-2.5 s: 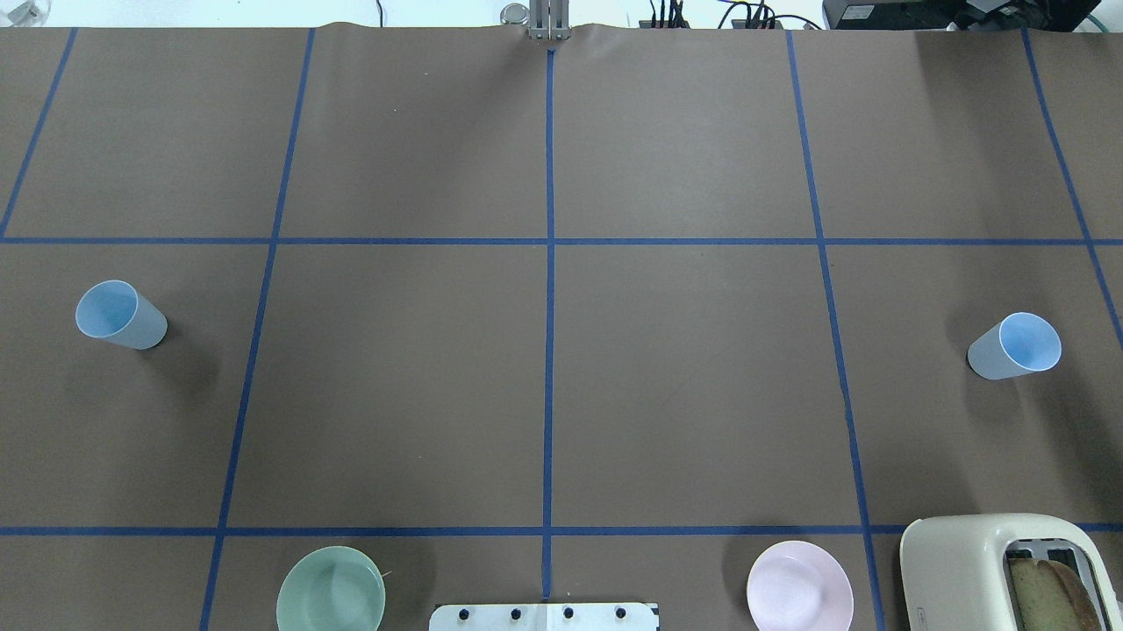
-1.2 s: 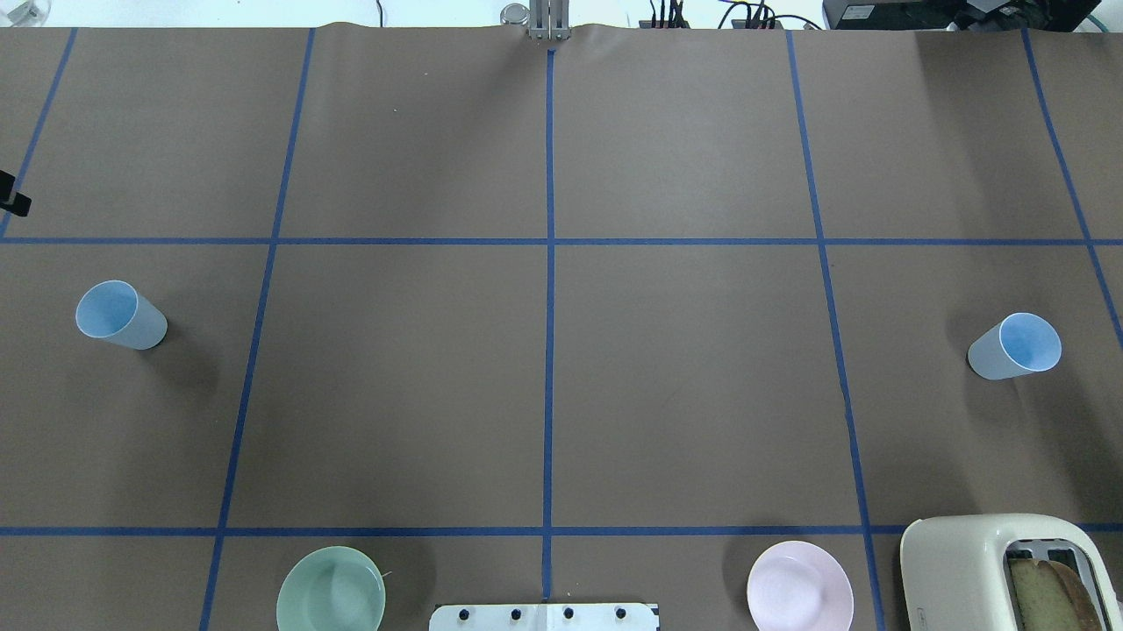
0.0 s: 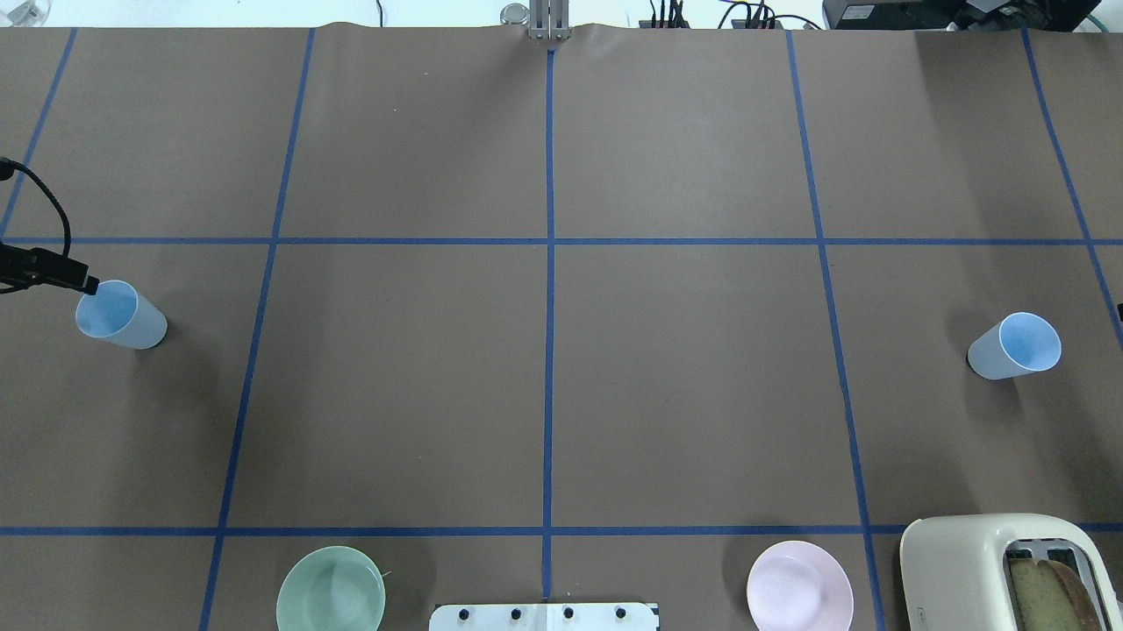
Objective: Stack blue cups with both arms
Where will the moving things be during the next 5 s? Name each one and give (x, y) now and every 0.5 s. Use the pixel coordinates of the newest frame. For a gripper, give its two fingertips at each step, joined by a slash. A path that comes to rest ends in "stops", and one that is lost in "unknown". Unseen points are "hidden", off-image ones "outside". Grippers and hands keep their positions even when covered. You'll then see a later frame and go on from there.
light blue cup: (121, 315) (121, 315) (121, 315) (122, 315) (122, 314) (129, 311) (147, 302) (192, 275) (271, 275) (332, 281) (363, 289)
robot's left gripper: (30, 280)/(93, 286) (44, 291)/(106, 298) (51, 298)/(113, 306) (54, 301)/(115, 309) (69, 304)/(111, 310) (96, 307)/(98, 307) (117, 296)/(118, 296) (158, 266)/(160, 267) (242, 273)/(243, 273) (308, 276)/(310, 276) (333, 290)/(335, 290)
robot's right gripper: outside outside outside (1110, 343)/outside (1107, 348)/outside (1107, 348)/outside (1086, 354)/outside (1048, 334)/(1110, 331) (1041, 331)/(1102, 328) (1049, 349)/(1109, 347) (1035, 351)/(1094, 349)

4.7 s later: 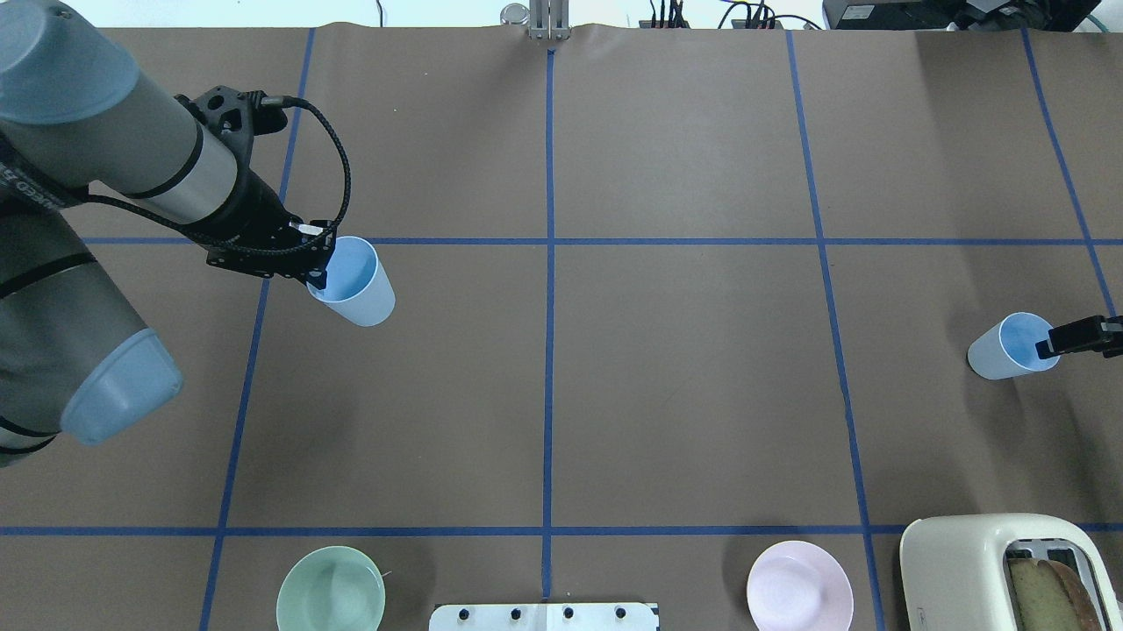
light blue cup: (351, 282) (366, 292) (384, 300) (433, 313) (502, 334) (543, 338) stops
light blue cup: (1014, 345) (1014, 345) (1014, 345) (1010, 324) (994, 240) (955, 158) (944, 136) (942, 135) (933, 138) (814, 171) (695, 203)
robot's left gripper: (320, 281)/(322, 281) (336, 293)/(338, 292) (344, 297)/(346, 297) (404, 313)/(406, 312) (472, 334)/(474, 334) (513, 338)/(514, 338) (518, 339)/(520, 338) (517, 337)/(520, 336) (509, 337)/(540, 333) (383, 272)/(458, 273) (149, 169)/(220, 182)
robot's right gripper: (1041, 350)/(1101, 349) (1032, 349)/(1092, 348) (1027, 344)/(1072, 343) (1039, 329)/(1041, 329) (1028, 242)/(1029, 243) (988, 156)/(990, 157) (977, 134)/(979, 134) (976, 133)/(978, 134) (971, 133)/(973, 134) (881, 123)/(883, 124) (716, 190)/(718, 191)

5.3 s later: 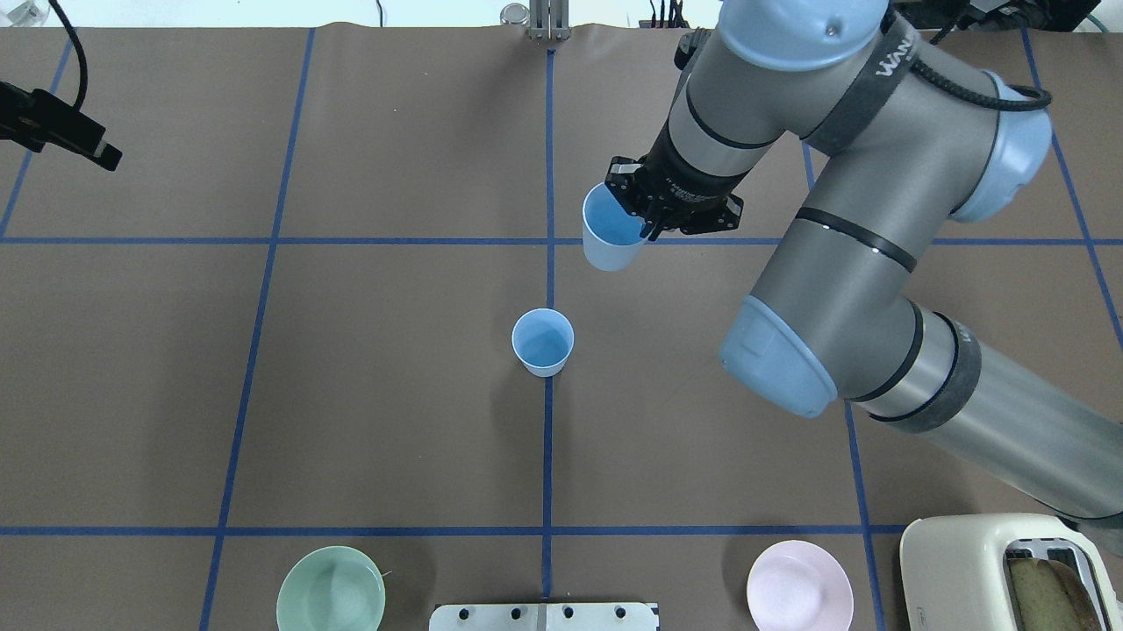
light blue cup: (612, 226) (564, 258) (544, 299) (539, 320) (539, 325) (538, 329) (539, 335) stops
robot's left gripper: (47, 144)/(116, 162) (2, 144)/(70, 165) outside/(65, 164) outside/(65, 164) outside/(66, 164) outside/(66, 165) outside/(67, 166) outside/(67, 166) outside/(45, 168) outside outside
robot's right gripper: (647, 230)/(650, 231) (597, 261)/(599, 261) (576, 299)/(578, 300) (569, 319)/(571, 320) (569, 324)/(571, 325) (569, 330)/(571, 330) (566, 326)/(574, 328) (552, 300)/(604, 313) (700, 163)/(777, 180) (978, 125)/(1056, 128) outside

